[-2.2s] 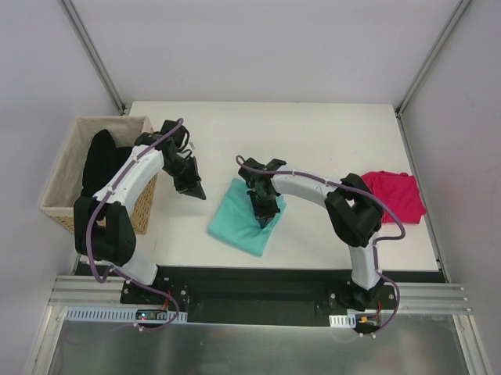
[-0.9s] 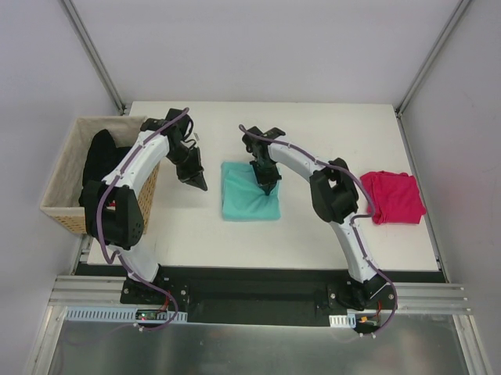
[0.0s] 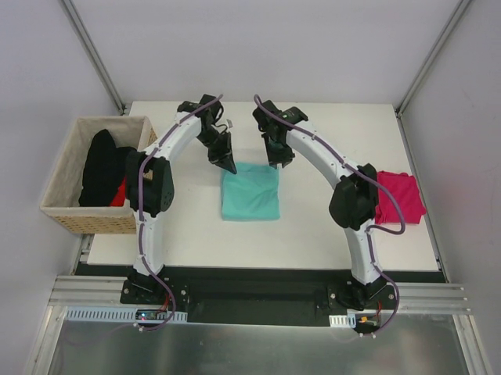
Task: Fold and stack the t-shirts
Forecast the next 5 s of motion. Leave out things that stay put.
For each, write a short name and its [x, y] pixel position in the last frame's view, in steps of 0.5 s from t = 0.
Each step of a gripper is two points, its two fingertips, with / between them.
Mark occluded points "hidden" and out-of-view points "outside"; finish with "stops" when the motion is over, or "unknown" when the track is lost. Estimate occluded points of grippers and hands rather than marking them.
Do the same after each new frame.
folded magenta t-shirt: [394, 197] [394, 197] [394, 197] [394, 197] [394, 197] [394, 197] [394, 197] [394, 197] [394, 197] [387, 196] [383, 196]
robot's left gripper: [236, 172]/[236, 171] [238, 177]/[239, 177] [238, 179]/[239, 179] [238, 171]/[238, 170] [238, 146]/[239, 146] [235, 152]/[237, 151] [236, 149]/[238, 148] [238, 147]/[240, 146] [235, 146]/[237, 146] [234, 149]/[236, 148] [229, 155]/[230, 155]
robot's right gripper: [277, 167]/[283, 166] [285, 165]/[290, 164] [298, 155]/[304, 155] [302, 154]/[317, 152] [344, 159]/[355, 161] [383, 163]/[393, 166] [420, 178]/[430, 182] [425, 189]/[433, 194] [418, 193]/[426, 197] [404, 189]/[412, 192] [393, 185]/[402, 188]

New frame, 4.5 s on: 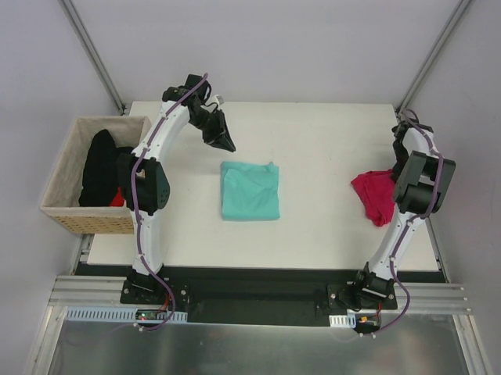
folded magenta t-shirt: [386, 196] [382, 196] [379, 197] [375, 197] [373, 198] [372, 198] [362, 196] [348, 191] [334, 187] [328, 186] [328, 186]
robot's left gripper: [234, 149]/[236, 149] [228, 155]/[230, 154] [223, 158]/[224, 157] [222, 158]/[223, 157] [222, 158]/[224, 157] [222, 157]/[223, 156] [216, 164]/[217, 163] [213, 168]/[214, 168] [207, 172]/[208, 172] stops
robot's right gripper: [403, 189]/[411, 192] [393, 185]/[402, 187] [390, 185]/[399, 187] [408, 188]/[414, 190] [410, 199]/[410, 199] [405, 204]/[405, 204] [388, 206]/[388, 206] [368, 198]/[368, 198] [348, 193]/[348, 193] [342, 194]/[342, 194] [345, 178]/[348, 178]

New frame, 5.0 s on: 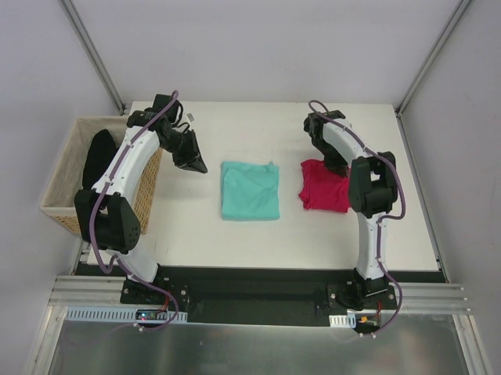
folded magenta t-shirt: [328, 186] [328, 186] [328, 186] [324, 188] [321, 190] [321, 190] [321, 190] [320, 190] [313, 192] stops
robot's left gripper: [206, 171]/[207, 170] [204, 166]/[205, 165] [203, 165]/[204, 164] [204, 164]/[205, 163] [203, 169]/[204, 168] [203, 169]/[204, 168] [202, 174]/[204, 173] [202, 176]/[203, 176] [200, 179]/[202, 179] [201, 179]/[204, 178] [244, 179]/[248, 178]
robot's right gripper: [346, 176]/[349, 176] [369, 175]/[372, 175] [362, 176]/[365, 176] [343, 174]/[346, 173] [345, 174]/[347, 174] [361, 185]/[364, 184] [351, 186]/[353, 186] [341, 184]/[343, 184] [333, 186]/[335, 186] [332, 181]/[336, 180] [347, 168]/[355, 167]

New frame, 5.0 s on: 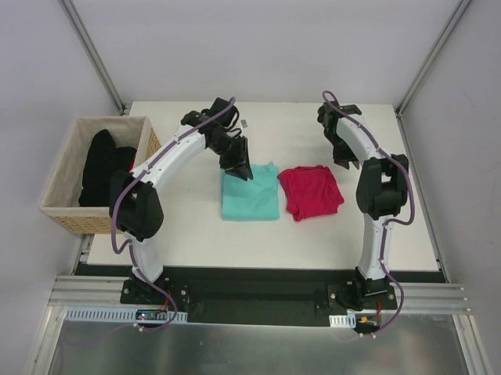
robot's left gripper: [248, 178]/[252, 177] [268, 179]/[274, 178] [289, 191]/[294, 190] [286, 204]/[292, 204] [286, 210]/[293, 209] [290, 209]/[297, 208] [291, 212]/[298, 211] [294, 212]/[301, 210] [295, 213]/[299, 212] [295, 214]/[299, 213] [294, 215]/[296, 215]
robot's right gripper: [350, 168]/[358, 167] [343, 174]/[354, 174] [327, 156]/[342, 159] [318, 155]/[333, 158] [317, 153]/[332, 158] [314, 154]/[330, 159] [312, 156]/[328, 161] [313, 160]/[329, 165] [313, 161]/[329, 166] [314, 169]/[329, 174] [321, 173]/[323, 174]

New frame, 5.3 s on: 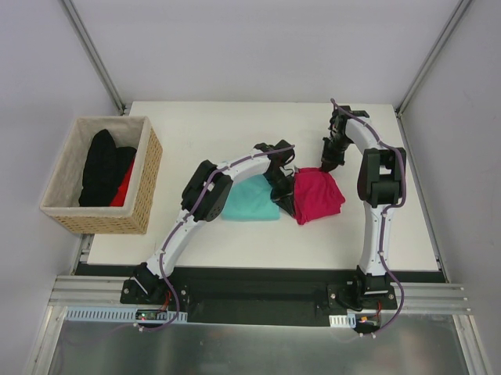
folded magenta t-shirt: [315, 195] [313, 190] [312, 189] [310, 185] [310, 185] [310, 185] [310, 185] [310, 185] [313, 185] stops
robot's left gripper: [294, 215]/[295, 215] [291, 209]/[292, 209] [290, 206]/[291, 206] [292, 203]/[292, 203] [293, 198]/[293, 198] [293, 199]/[294, 198] [288, 205]/[295, 204] [289, 208]/[298, 206] [294, 208]/[303, 205] [298, 208]/[303, 206] [298, 208]/[300, 208]
robot's right gripper: [322, 174]/[322, 174] [322, 168]/[322, 168] [321, 167]/[321, 167] [315, 162]/[316, 162] stops

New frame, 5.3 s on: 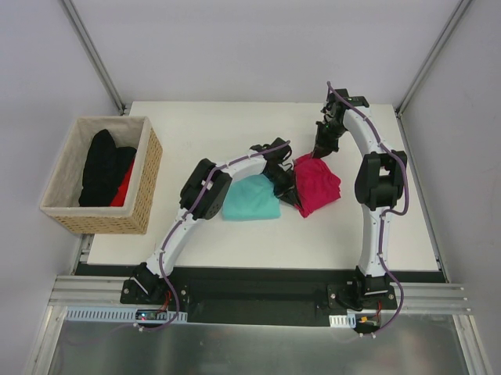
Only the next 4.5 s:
folded magenta t-shirt: [315, 184] [306, 181] [305, 181] [305, 180] [304, 179] [301, 176] [300, 173] [300, 169] stops
robot's left gripper: [298, 208]/[299, 208] [288, 202]/[289, 202] [287, 201]/[288, 201] [288, 201]/[288, 200] [288, 201]/[288, 200] [284, 195]/[285, 195] [286, 191]/[287, 191] [285, 190]/[286, 190] stops
robot's right gripper: [313, 160]/[313, 160] [312, 159]/[312, 159] [311, 158]/[311, 158] [310, 159]/[310, 159] [310, 158]/[310, 158] [310, 156]/[310, 156] [311, 151]/[311, 151] [312, 148]/[312, 148] stops

